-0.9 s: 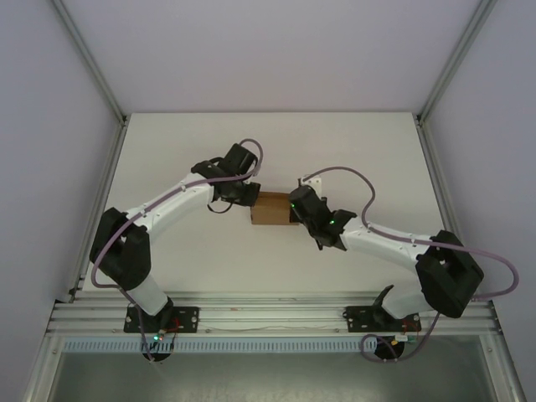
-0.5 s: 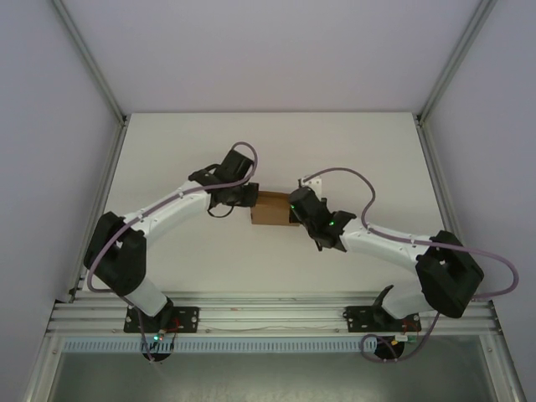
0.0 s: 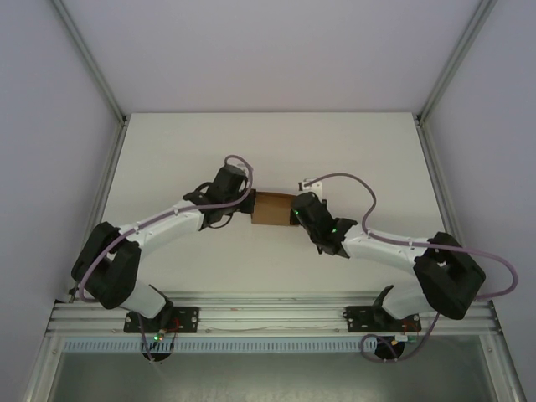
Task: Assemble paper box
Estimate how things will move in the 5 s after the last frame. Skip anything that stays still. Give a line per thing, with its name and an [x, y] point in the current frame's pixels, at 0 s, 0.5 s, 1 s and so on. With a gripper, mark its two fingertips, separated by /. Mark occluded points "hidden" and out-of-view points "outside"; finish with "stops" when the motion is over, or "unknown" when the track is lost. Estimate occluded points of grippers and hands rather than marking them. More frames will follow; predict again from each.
robot's left gripper: [254, 195]/[255, 195] [258, 197]/[258, 197] [259, 199]/[259, 199] [252, 206]/[265, 211] [232, 187]/[260, 190] [243, 194]/[256, 194] [251, 198]/[257, 198] [255, 200]/[258, 200] [250, 196]/[262, 198] [229, 168]/[256, 170] [241, 198]/[262, 200]
robot's right gripper: [294, 202]/[294, 202] [279, 207]/[297, 199] [292, 191]/[312, 189] [292, 206]/[308, 206] [289, 204]/[305, 203] [289, 201]/[305, 201] [290, 200]/[299, 199] [292, 197]/[296, 197] [288, 197]/[300, 196] [289, 186]/[315, 180] [294, 204]/[315, 201]

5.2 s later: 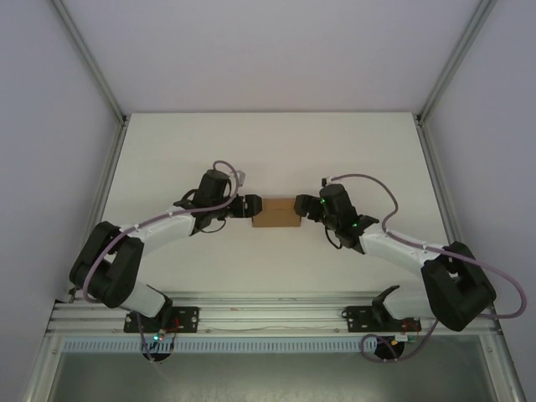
brown cardboard box: [276, 213] [277, 212] [276, 209] [273, 204] [271, 203] [269, 204] [267, 206] [271, 200] hidden hidden hidden
robot's left gripper: [248, 201]/[263, 202] [253, 201]/[263, 202] [253, 199]/[264, 199] [250, 196]/[260, 195] [249, 193]/[258, 193] [240, 174]/[265, 176] [184, 184]/[214, 178] [175, 197]/[204, 189] [172, 201]/[201, 192] [172, 200]/[201, 192] [153, 187]/[182, 177]
robot's right gripper: [294, 204]/[315, 201] [296, 202]/[316, 201] [298, 200]/[314, 197] [293, 198]/[308, 192] [292, 196]/[306, 190] [279, 191]/[304, 176] [264, 205]/[268, 175] [266, 208]/[266, 189] [275, 198]/[274, 183] [282, 225]/[277, 195] [334, 192]/[361, 175]

